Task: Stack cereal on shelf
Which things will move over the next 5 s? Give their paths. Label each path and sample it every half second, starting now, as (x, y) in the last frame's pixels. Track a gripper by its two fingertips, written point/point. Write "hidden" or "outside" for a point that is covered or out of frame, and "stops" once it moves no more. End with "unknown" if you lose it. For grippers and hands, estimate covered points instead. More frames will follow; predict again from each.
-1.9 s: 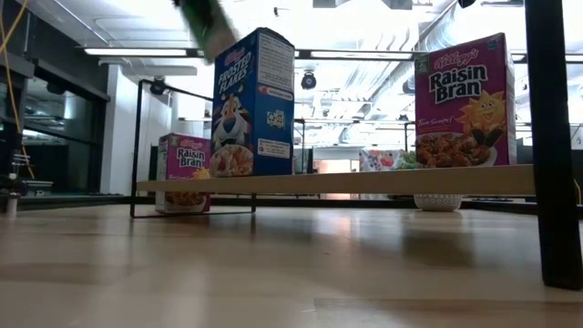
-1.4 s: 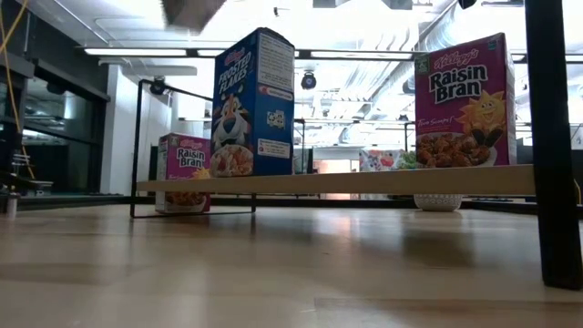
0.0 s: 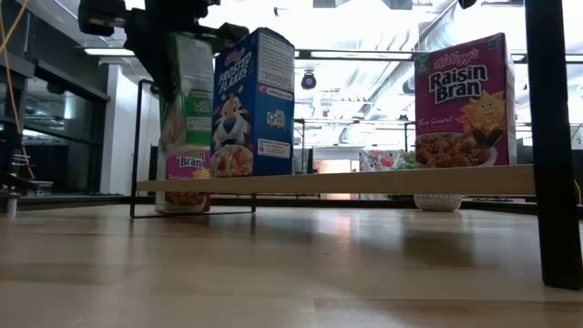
green Apple Jacks cereal box: (191, 95) (193, 104) (195, 114) (196, 121) stops
left gripper: (169, 104)/(207, 102) (171, 113)/(208, 110) (173, 121)/(210, 119) (176, 118)/(213, 117) (184, 67)/(218, 72) (183, 23)/(220, 31) (160, 13)/(210, 13) (200, 22)/(235, 23) (228, 50)/(254, 51) (234, 93)/(258, 93) (232, 109)/(254, 109)

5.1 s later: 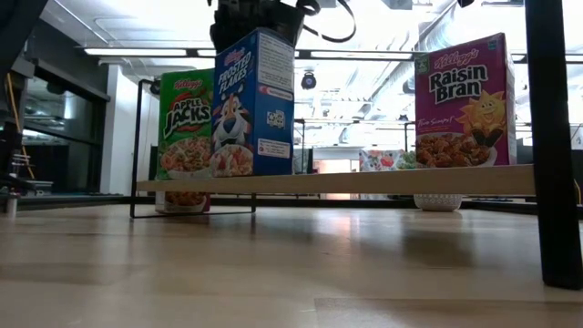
purple Raisin Bran cereal box: (184, 174) (184, 174) (184, 174) (184, 174) (184, 174) (184, 174) (184, 174) (186, 174) (194, 174) (202, 174) (208, 174)
left gripper: (231, 110)/(253, 110) (225, 106)/(246, 106) (226, 56)/(244, 56) outside (144, 38)/(200, 38) (126, 78)/(181, 95) (126, 101)/(175, 128) (132, 115)/(175, 147) (139, 118)/(185, 148) (149, 120)/(195, 147) (159, 119)/(205, 144)

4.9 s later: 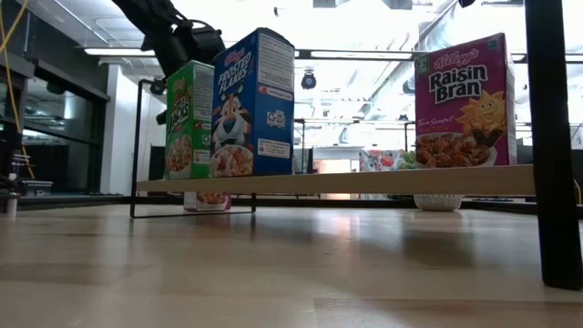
purple Raisin Bran cereal box: (208, 174) (208, 174) (208, 174) (208, 174) (208, 174) (208, 174) (208, 174) (205, 172) (241, 69) (281, 0) hidden

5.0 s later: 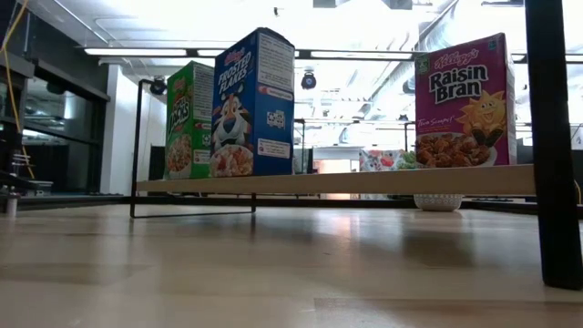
purple Raisin Bran cereal box: hidden (373, 0) (380, 47) (376, 65) (372, 80) (376, 80) (380, 80) (388, 84) stops

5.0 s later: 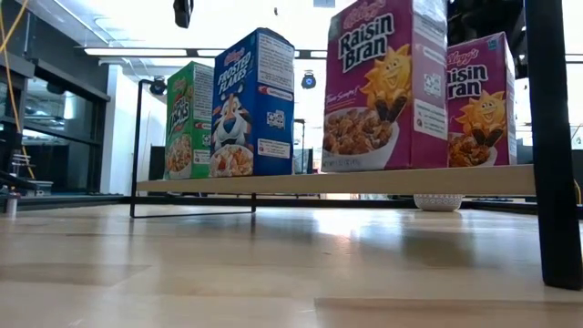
purple Raisin Bran cereal box: (385, 83) (384, 82) (384, 82) (384, 82) (384, 82) (384, 82) (384, 82) (387, 79) (393, 75) (400, 72) (400, 72)
right gripper: (435, 59)/(451, 64) (414, 59)/(430, 64) (410, 55)/(425, 59) (405, 53)/(421, 58) (383, 47)/(396, 50) (364, 46)/(378, 48) (353, 53)/(367, 55) (357, 51)/(371, 53) (363, 48)/(377, 50) (369, 47)/(383, 49) (401, 50)/(414, 52)

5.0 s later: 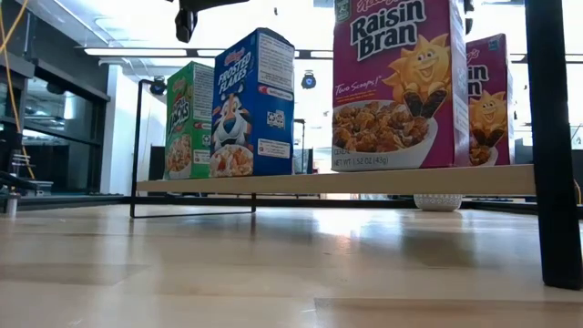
purple Raisin Bran cereal box: (465, 106) (465, 106) (465, 106) (466, 105) (471, 100) (466, 97) (464, 95) (464, 95) (464, 96) (463, 94) (462, 89)
left gripper: (249, 1)/(242, 2) (249, 1)/(242, 2) (249, 1)/(242, 2) (249, 1)/(242, 2) (249, 1)/(242, 2) (249, 1)/(242, 2) (249, 1)/(242, 2) (249, 1)/(242, 2) (251, 1)/(247, 5) (257, 8)/(254, 15) (260, 10)/(257, 17)
right gripper: (401, 50)/(414, 52) (451, 77)/(465, 79) (448, 80)/(462, 82) (446, 81)/(460, 83) (449, 78)/(462, 79) (451, 74)/(464, 75) (455, 71)/(468, 73) (470, 83)/(484, 85) (474, 84)/(487, 85) (468, 77)/(482, 78) (460, 69)/(474, 70)

